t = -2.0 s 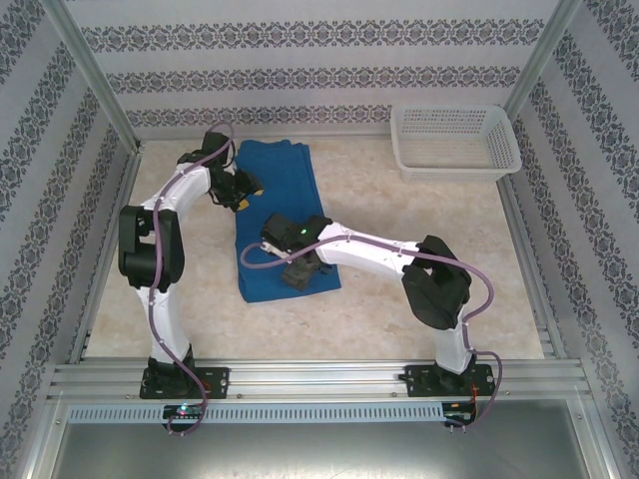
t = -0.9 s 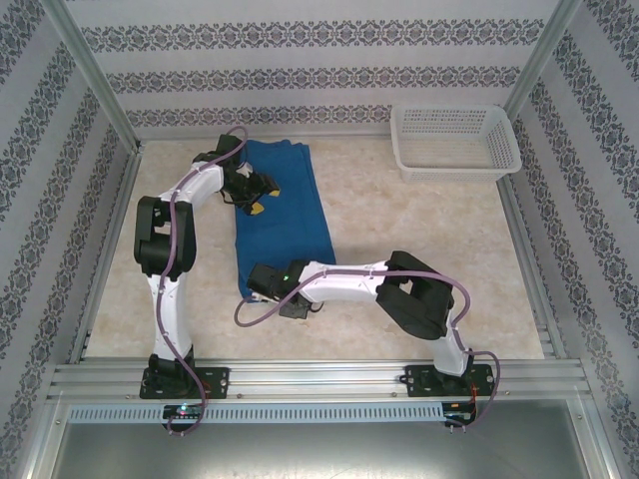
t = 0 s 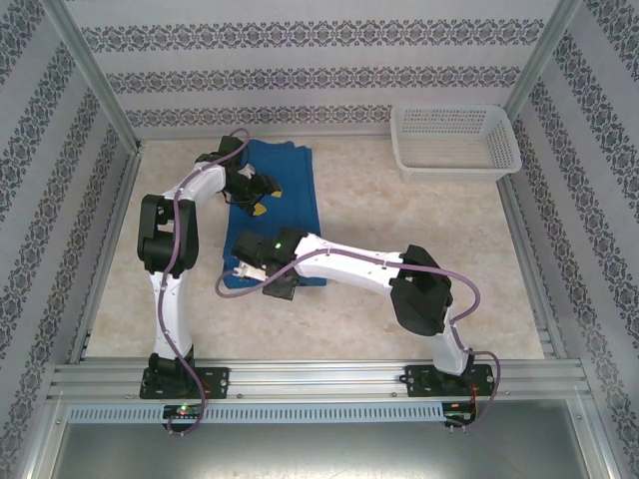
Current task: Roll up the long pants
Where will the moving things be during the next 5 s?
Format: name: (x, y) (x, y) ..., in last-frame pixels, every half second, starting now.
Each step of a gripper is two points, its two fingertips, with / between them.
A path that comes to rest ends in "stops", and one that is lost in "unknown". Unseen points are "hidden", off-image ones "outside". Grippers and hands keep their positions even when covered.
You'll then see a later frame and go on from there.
blue long pants: (276, 219) (274, 222) (274, 226) (275, 226) (275, 225) (273, 224) (266, 221) (258, 213) (263, 217) stops
robot's left gripper: (266, 209)/(279, 196) (267, 209)/(280, 197) (278, 222)/(278, 222) (278, 226)/(278, 225) (278, 226)/(278, 225) (277, 226)/(277, 226) (267, 217)/(267, 217) (227, 199)/(228, 199) (233, 201)/(233, 201) (177, 183)/(177, 183) (216, 241)/(216, 241)
robot's right gripper: (284, 282)/(284, 281) (280, 281)/(280, 280) (281, 283)/(282, 282) (281, 274)/(282, 273) (282, 258)/(282, 258) (280, 258)/(281, 258) (270, 254)/(270, 254) (246, 247)/(247, 246) (265, 259)/(265, 258) stops

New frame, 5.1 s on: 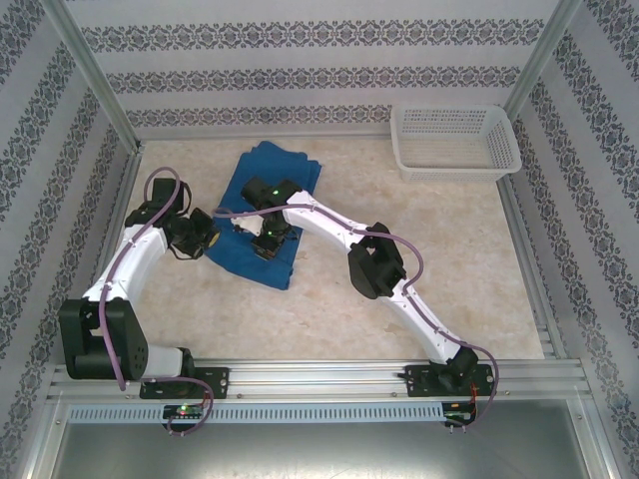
blue long pants: (263, 217) (263, 217) (262, 217) (260, 221) (256, 231) (256, 231) (256, 230) (258, 226) (259, 226) (259, 231) (259, 232)
robot's left gripper: (216, 237)/(216, 236) (220, 231)/(220, 231) (215, 220)/(215, 220) (212, 205)/(212, 205) (225, 218)/(225, 218) (198, 191)/(198, 191) (198, 188)/(198, 188) (199, 189)/(199, 189) stops
robot's right gripper: (266, 255)/(266, 254) (268, 254)/(268, 254) (265, 258)/(273, 248) (265, 237)/(278, 217) (275, 272)/(289, 250) (248, 311)/(257, 284) (243, 301)/(247, 276) (242, 280)/(242, 277) (241, 278)/(242, 275) (244, 282)/(245, 280) (252, 272)/(253, 270)

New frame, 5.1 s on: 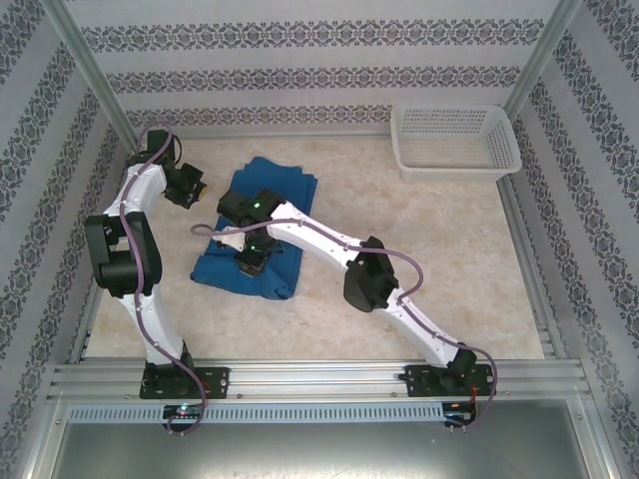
robot's left gripper: (202, 193)/(202, 192) (203, 208)/(203, 208) (217, 238)/(217, 238) (225, 254)/(226, 254) (206, 257)/(206, 257) (213, 270)/(213, 270) (224, 249)/(224, 249) (226, 244)/(226, 244) (222, 243)/(222, 243) (220, 243)/(220, 243) (207, 227)/(209, 224)
robot's right gripper: (253, 271)/(254, 269) (257, 269)/(259, 268) (258, 269)/(259, 267) (260, 266)/(262, 265) (261, 266)/(262, 264) (261, 266)/(262, 264) (261, 269)/(266, 264) (264, 239)/(276, 224) (274, 273)/(274, 273) (292, 274)/(293, 274) (256, 280)/(269, 255)

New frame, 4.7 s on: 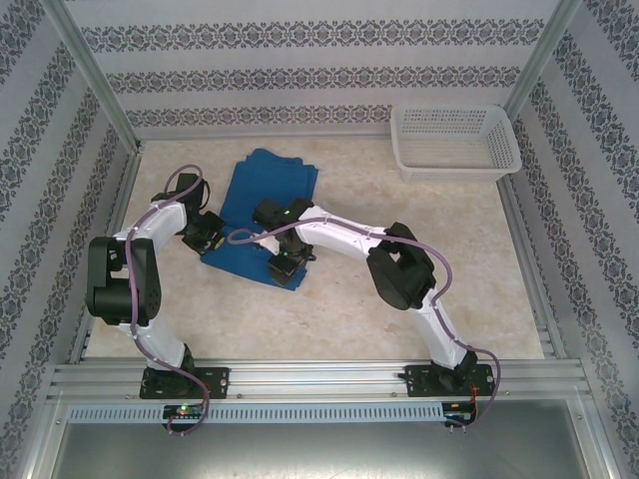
blue long pants: (264, 222) (263, 222) (263, 220) (267, 210) (268, 212) (263, 232) (262, 237) (262, 236) (264, 234) (265, 231) (265, 223)
robot's left gripper: (219, 243)/(219, 243) (193, 208)/(201, 197) (189, 204)/(196, 192) (190, 206)/(196, 194) (190, 208)/(197, 197) (191, 209)/(197, 198) (198, 207)/(198, 206) (216, 238)/(216, 238) (227, 253)/(227, 253) (229, 245)/(229, 245) (229, 237)/(229, 237)
robot's right gripper: (284, 279)/(295, 265) (246, 285)/(257, 259) (252, 288)/(256, 263) (252, 258)/(252, 258) (252, 251)/(252, 248) (252, 266)/(253, 264) (256, 263)/(258, 262) (257, 265)/(258, 264) (258, 262)/(259, 261) (256, 261)/(267, 253) (266, 262)/(276, 246)

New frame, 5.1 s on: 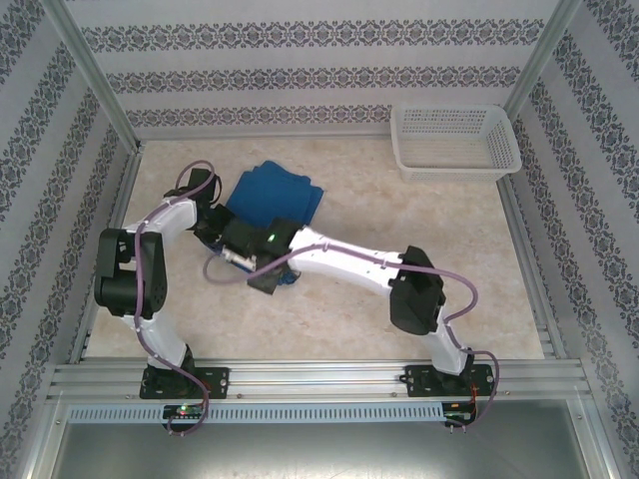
blue long pants: (265, 222) (266, 219) (265, 214) (263, 209) (262, 209) (262, 209) (262, 208) (262, 207) (262, 205) (263, 206) (267, 214)
robot's left gripper: (230, 235)/(230, 234) (231, 230)/(231, 230) (231, 229)/(231, 229) (232, 227)/(232, 227) (233, 227)/(233, 226) (233, 227)/(233, 226) (233, 226)/(233, 226) (234, 227)/(234, 227) (234, 227)/(234, 227) (230, 220)/(230, 220) (234, 219)/(234, 219)
robot's right gripper: (266, 280)/(276, 259) (263, 288)/(268, 266) (267, 284)/(272, 263) (277, 255)/(278, 254) (271, 231)/(271, 230) (279, 237)/(280, 237) (285, 236)/(287, 235) (259, 259)/(271, 237) (269, 261)/(274, 239) (264, 233)/(264, 232) (268, 240)/(269, 238)

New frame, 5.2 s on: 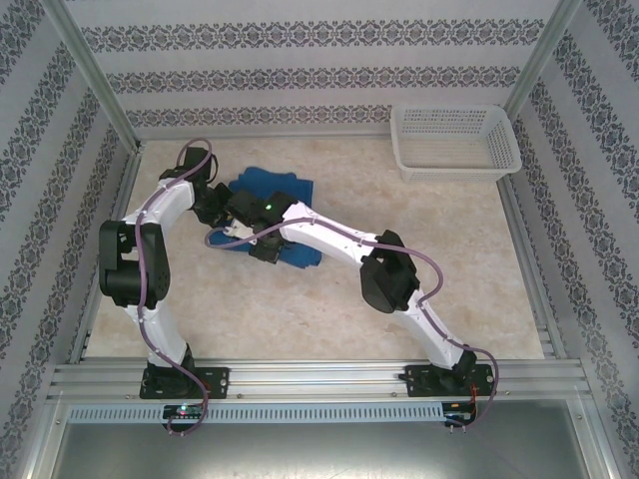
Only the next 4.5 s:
blue long pants: (269, 218) (258, 246) (258, 254) (254, 255) (255, 254) (260, 247) (265, 239) (268, 236) (268, 229) (274, 211)
robot's left gripper: (233, 214)/(233, 214) (227, 213)/(227, 213) (227, 213)/(227, 213) (215, 213)/(215, 213) (220, 264)/(220, 264) (223, 250)/(223, 250) (227, 240)/(227, 240) (229, 235)/(229, 235) stops
robot's right gripper: (269, 251)/(270, 248) (261, 271)/(263, 269) (268, 268)/(270, 266) (265, 271)/(267, 270) (265, 270)/(266, 269) (257, 269)/(268, 264) (250, 262)/(265, 239) (252, 288)/(257, 258) (266, 270)/(269, 242) (278, 245)/(278, 245)

